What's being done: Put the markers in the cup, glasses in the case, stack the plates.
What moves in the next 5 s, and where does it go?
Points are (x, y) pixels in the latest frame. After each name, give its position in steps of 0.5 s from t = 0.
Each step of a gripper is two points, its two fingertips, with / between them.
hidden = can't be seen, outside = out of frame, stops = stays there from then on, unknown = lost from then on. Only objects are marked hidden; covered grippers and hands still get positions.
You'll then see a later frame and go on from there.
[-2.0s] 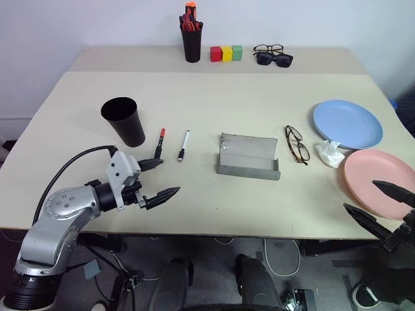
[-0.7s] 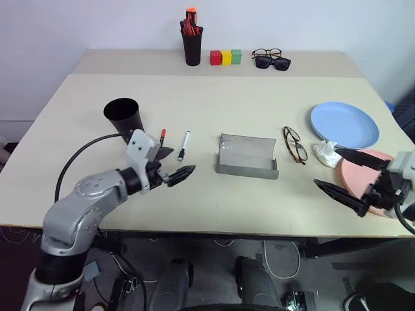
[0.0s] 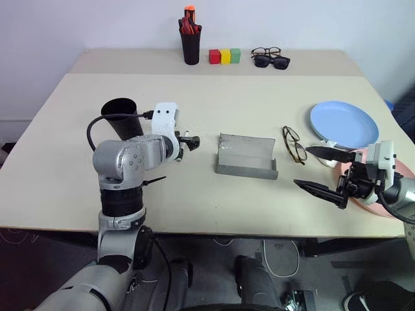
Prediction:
white marker with black cap: (184, 146) (184, 146) (198, 140) (148, 58) (124, 60) (121, 93) hidden hidden hidden hidden hidden
red and black marker: hidden hidden hidden (156, 148) (156, 148) (156, 148) (156, 148) (158, 148) (162, 147) (145, 60) (103, 57)
left gripper: (177, 134)/(198, 139) (180, 140)/(193, 143) (195, 139)/(201, 140) (145, 66)/(150, 66) (114, 62)/(128, 63) (103, 88)/(130, 91) (147, 121)/(175, 121) (152, 135)/(168, 136) (160, 146)/(164, 146) (143, 70)/(146, 70) (102, 66)/(106, 66)
right gripper: (293, 180)/(305, 148) (296, 183)/(310, 152) (297, 178)/(313, 148) (274, 154)/(288, 124) (264, 148)/(277, 118) (263, 150)/(276, 120) (265, 150)/(279, 120) (268, 151)/(282, 123) (272, 151)/(287, 124) (271, 148)/(288, 121) (269, 148)/(285, 121)

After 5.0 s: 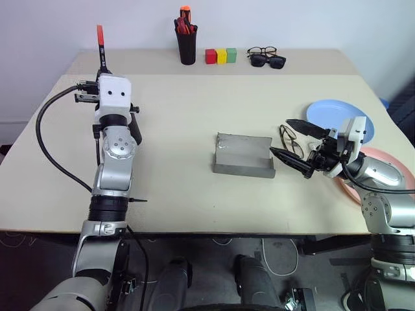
red and black marker: (103, 57) (116, 82) (128, 119) (126, 119) (130, 117) (130, 117) (130, 117) (130, 117) (129, 119) (124, 119) (124, 119)
gray glasses case: (244, 155) (244, 155) (244, 155) (244, 155) (248, 157) (248, 157) (252, 164) (248, 172) (239, 173) stops
left gripper: (102, 66)/(106, 66) (112, 85)/(119, 85) (132, 105)/(153, 111) (209, 153)/(213, 171) (238, 149)/(238, 167) (232, 160)/(231, 176) (233, 172)/(233, 176) (231, 181)/(231, 185) (224, 187)/(224, 192) (226, 163)/(230, 183) (213, 165)/(220, 183)
right gripper: (269, 148)/(285, 121) (271, 150)/(287, 123) (282, 158)/(300, 133) (322, 214)/(344, 191) (345, 235)/(375, 213) (346, 234)/(378, 212) (340, 225)/(371, 203) (338, 213)/(369, 193) (331, 198)/(361, 177) (304, 163)/(329, 145) (282, 141)/(301, 133)

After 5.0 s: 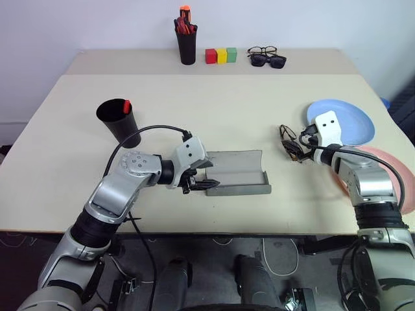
gray glasses case: (237, 173) (236, 173) (235, 173) (235, 173) (234, 172) (231, 171) (230, 172) (228, 173) (230, 173) stops
tortoiseshell glasses: (290, 143) (290, 143) (284, 143) (275, 143) (269, 145) (268, 152) (274, 158) (279, 164) (284, 161) (287, 159) (287, 159)
left gripper: (213, 165)/(220, 183) (212, 163)/(219, 181) (211, 164)/(219, 182) (210, 165)/(219, 183) (210, 166)/(219, 184) (211, 167)/(219, 185) (210, 169)/(217, 187) (208, 172)/(216, 189) (214, 171)/(221, 188) (219, 170)/(227, 187) (214, 170)/(223, 187)
right gripper: (282, 141)/(301, 133) (276, 144)/(294, 132) (274, 143)/(287, 134) (272, 141)/(277, 136) (269, 142)/(271, 138) (270, 148)/(271, 144) (275, 156)/(278, 144) (280, 163)/(284, 143) (293, 151)/(303, 138) (297, 134)/(310, 133) (294, 148)/(300, 147)

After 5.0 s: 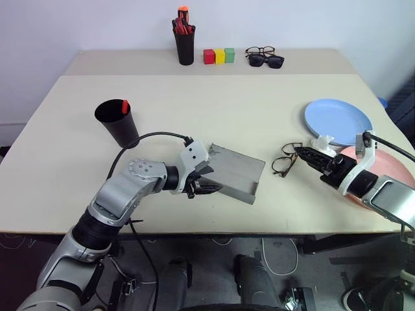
gray glasses case: (231, 174) (231, 174) (231, 174) (231, 174) (231, 174) (230, 176) (226, 182) stops
tortoiseshell glasses: (287, 159) (287, 159) (287, 159) (285, 157) (283, 154) (274, 150) (254, 146) (249, 147) (239, 160) (229, 174) (228, 186)
left gripper: (214, 170)/(223, 187) (209, 169)/(218, 185) (205, 169)/(213, 186) (203, 169)/(211, 186) (201, 169)/(210, 187) (201, 169)/(208, 190) (200, 176)/(202, 200) (199, 178)/(200, 202) (196, 179)/(198, 202) stops
right gripper: (294, 148)/(300, 147) (289, 152)/(294, 152) (285, 150)/(289, 150) (284, 151)/(288, 150) (284, 152)/(286, 151) (275, 151)/(277, 149) (257, 149)/(258, 146) (250, 151)/(252, 149) (240, 165)/(242, 162) (230, 178)/(232, 175) (231, 194)/(233, 187)

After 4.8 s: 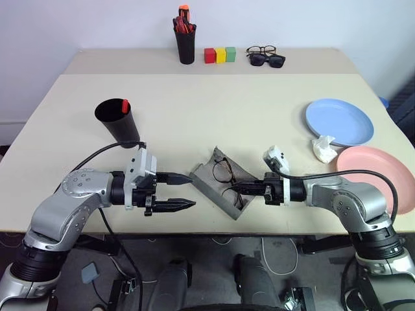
gray glasses case: (226, 183) (231, 185) (231, 185) (231, 185) (231, 186) (231, 186) (230, 186) (229, 174) (229, 162) (228, 155) (230, 155)
tortoiseshell glasses: (229, 183) (226, 190) (226, 190) (226, 190) (225, 191) (225, 192) (224, 193) (227, 181) (229, 169) (230, 162) (232, 162)
left gripper: (194, 179)/(196, 203) (194, 178)/(198, 201) (205, 186)/(207, 208) (216, 200)/(213, 220) (214, 191)/(213, 209) (212, 182)/(213, 198) (210, 173)/(212, 188) (209, 159)/(212, 174) (207, 146)/(213, 159) (205, 134)/(211, 147) (210, 126)/(214, 135)
right gripper: (230, 188)/(232, 185) (231, 203)/(235, 189) (251, 178)/(258, 160) (279, 201)/(291, 186) (262, 220)/(271, 203) (244, 240)/(250, 219) (228, 249)/(231, 229) (251, 239)/(259, 217) (274, 229)/(287, 205) (307, 224)/(325, 197) (333, 224)/(358, 194)

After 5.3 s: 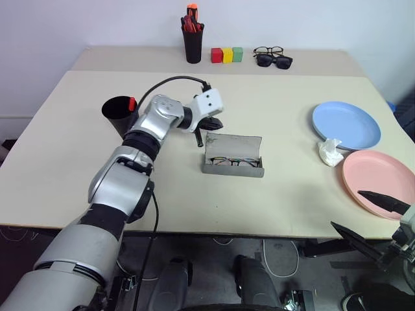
gray glasses case: (233, 155) (236, 159) (242, 170) (244, 179) (243, 183) (242, 186) stops
tortoiseshell glasses: (235, 163) (238, 166) (243, 175) (245, 179) hidden hidden hidden hidden hidden hidden hidden
pink plate: (383, 185) (383, 185) (383, 185) (382, 185) (380, 183) (377, 181) (387, 174) (384, 128) (367, 122) (359, 123) (351, 121)
left gripper: (222, 123)/(223, 127) (221, 130)/(222, 133) (226, 148)/(226, 152) (231, 162)/(232, 170) (245, 157)/(248, 174) (259, 151)/(263, 179) (259, 155)/(264, 184) (256, 155)/(263, 183) (242, 156)/(254, 180) (242, 155)/(255, 179) (246, 157)/(259, 181)
right gripper: (331, 222)/(357, 192) (317, 216)/(343, 186) (312, 209)/(337, 180) (315, 205)/(341, 181) (327, 201)/(351, 185) (339, 198)/(361, 190) (350, 181)/(359, 179) (347, 140)/(355, 137) (335, 122)/(348, 117) (341, 121)/(368, 109) (358, 152)/(386, 147)

